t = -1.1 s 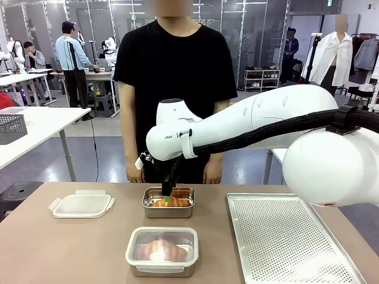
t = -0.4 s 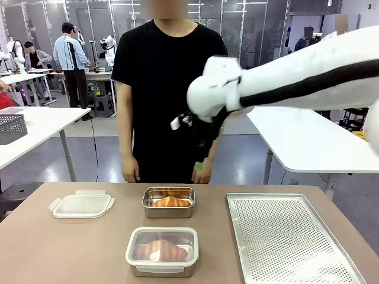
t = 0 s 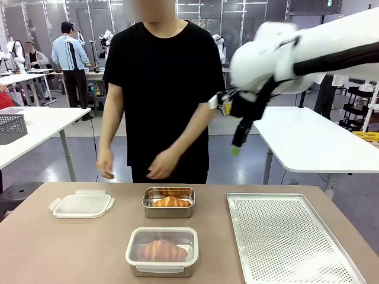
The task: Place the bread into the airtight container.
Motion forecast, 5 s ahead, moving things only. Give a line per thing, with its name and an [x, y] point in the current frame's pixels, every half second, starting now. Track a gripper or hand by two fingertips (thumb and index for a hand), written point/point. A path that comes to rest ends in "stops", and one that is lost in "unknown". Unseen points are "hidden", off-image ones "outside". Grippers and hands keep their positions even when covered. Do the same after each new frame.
clear plastic lid with white rim: [82, 205] [82, 205] [128, 178] [161, 176] [170, 196] stops
human hand on the left: [113, 176]/[108, 178] [56, 195]/[49, 205] [103, 176]/[100, 185] [137, 176]/[134, 184] [146, 193]/[138, 199] [146, 193]/[137, 199] [146, 192]/[136, 201] [156, 188]/[149, 206] [160, 188]/[160, 212] [147, 192]/[147, 206] [129, 182]/[128, 188]
human hand on the right: [149, 169]/[147, 176] [105, 189]/[111, 205] [154, 168]/[154, 180] [188, 171]/[189, 178] [196, 193]/[203, 199] [196, 193]/[203, 201] [195, 193]/[203, 204] [186, 188]/[189, 208] [182, 192]/[176, 212] [193, 195]/[186, 199] [206, 166]/[208, 168]
robot's right gripper: [246, 141]/[238, 152] [311, 111]/[295, 123] [363, 72]/[336, 81] [363, 69]/[333, 75] [364, 66]/[334, 71] stops

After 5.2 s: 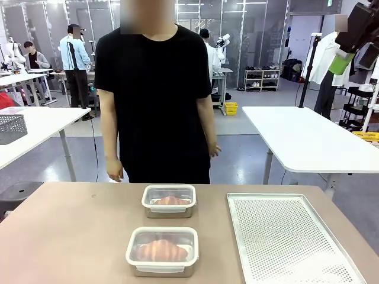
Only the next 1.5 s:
human hand on the left: [123, 177]/[120, 181] [141, 180]/[137, 184] [159, 178]/[156, 183] [151, 179]/[148, 182]
human hand on the right: [211, 155]/[217, 156] [204, 177]/[207, 183] [207, 181]/[210, 184] [230, 182]/[234, 185]

